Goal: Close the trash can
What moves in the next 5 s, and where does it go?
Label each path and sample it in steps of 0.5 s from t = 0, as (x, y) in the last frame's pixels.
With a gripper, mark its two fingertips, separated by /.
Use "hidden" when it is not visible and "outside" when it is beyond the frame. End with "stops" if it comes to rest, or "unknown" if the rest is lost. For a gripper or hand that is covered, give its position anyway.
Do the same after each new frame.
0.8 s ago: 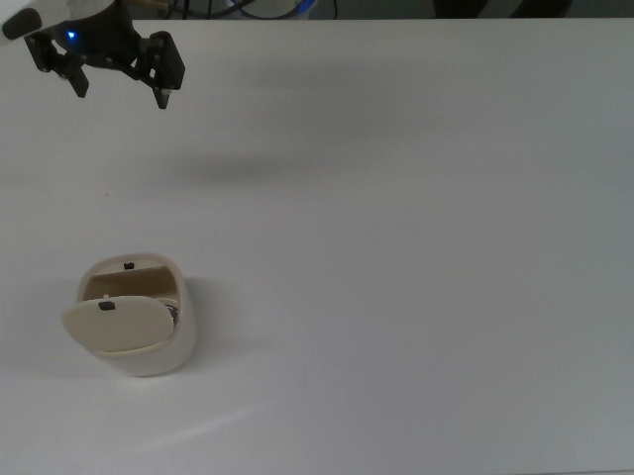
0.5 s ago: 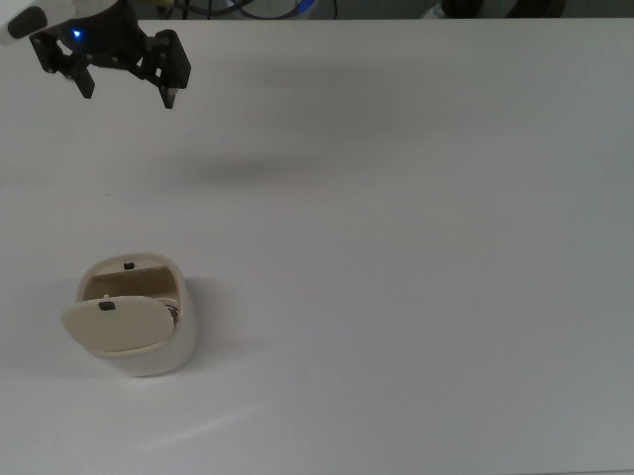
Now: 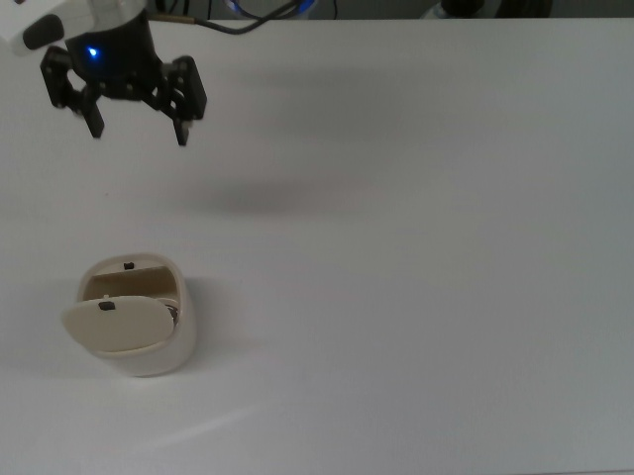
beige trash can lid: (119, 324) (119, 324) (119, 324) (119, 324) (119, 324) (119, 321) (121, 309) (127, 303) (130, 304) (126, 305) (120, 313)
gripper: (104, 138)/(182, 145) (111, 243)/(189, 255) (94, 301)/(174, 317) (95, 319)/(159, 333) (117, 332)/(134, 335) (84, 327)/(85, 327) (104, 304)/(105, 304) (120, 281)/(120, 281) (126, 281)/(127, 281) (123, 279)/(128, 280) (88, 235)/(141, 242)

